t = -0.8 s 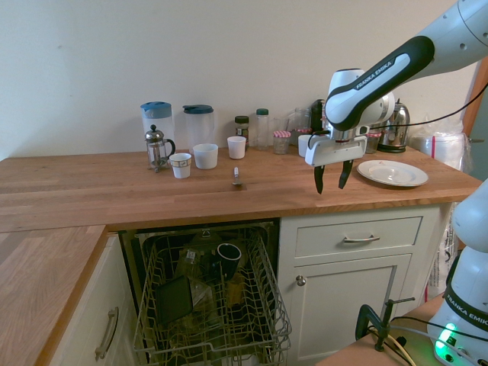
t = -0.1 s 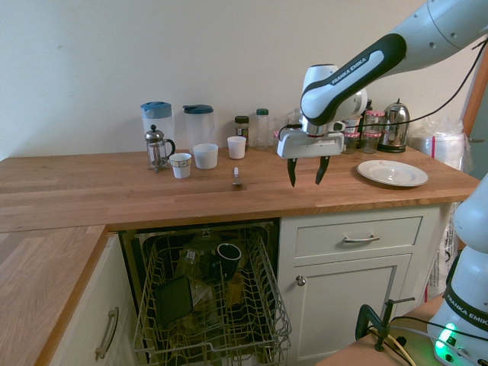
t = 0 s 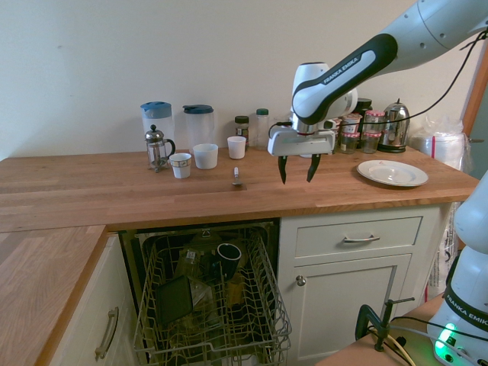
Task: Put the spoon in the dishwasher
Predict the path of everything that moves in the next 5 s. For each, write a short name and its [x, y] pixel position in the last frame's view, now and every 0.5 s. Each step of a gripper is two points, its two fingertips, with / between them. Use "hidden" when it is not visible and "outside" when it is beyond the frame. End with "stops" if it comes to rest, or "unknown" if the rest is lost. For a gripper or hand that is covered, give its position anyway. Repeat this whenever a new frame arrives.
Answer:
white-handled spoon: [236, 178] [236, 178] [236, 178] [236, 178] [236, 178] [236, 178] [236, 178] [235, 174] [235, 157] [233, 159] [246, 171]
robot gripper: [284, 184]/[309, 182] [246, 172]/[270, 172] [234, 172]/[257, 173] [233, 175]/[253, 176] [231, 178]/[249, 178] [230, 181]/[244, 181] [234, 182]/[240, 182] [234, 180]/[236, 180] [234, 163]/[237, 163] [230, 166]/[234, 166] [244, 180]/[248, 180]

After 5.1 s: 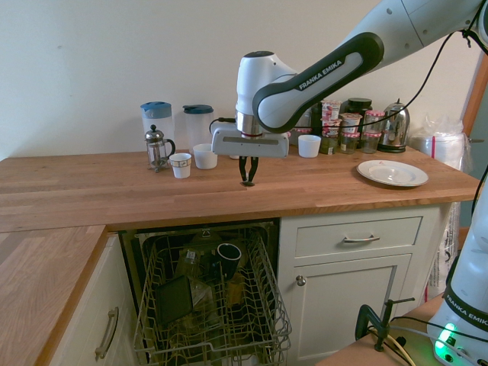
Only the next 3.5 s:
white-handled spoon: [248, 173] [243, 200] [245, 249] [248, 285] [246, 297] [243, 305] [234, 323] [234, 323]
robot gripper: [246, 181]/[249, 181] [241, 211]/[245, 211] [243, 258]/[247, 258] [246, 294]/[251, 293] [244, 305]/[248, 304] [240, 308]/[251, 306] [233, 302]/[257, 299] [228, 287]/[258, 284]

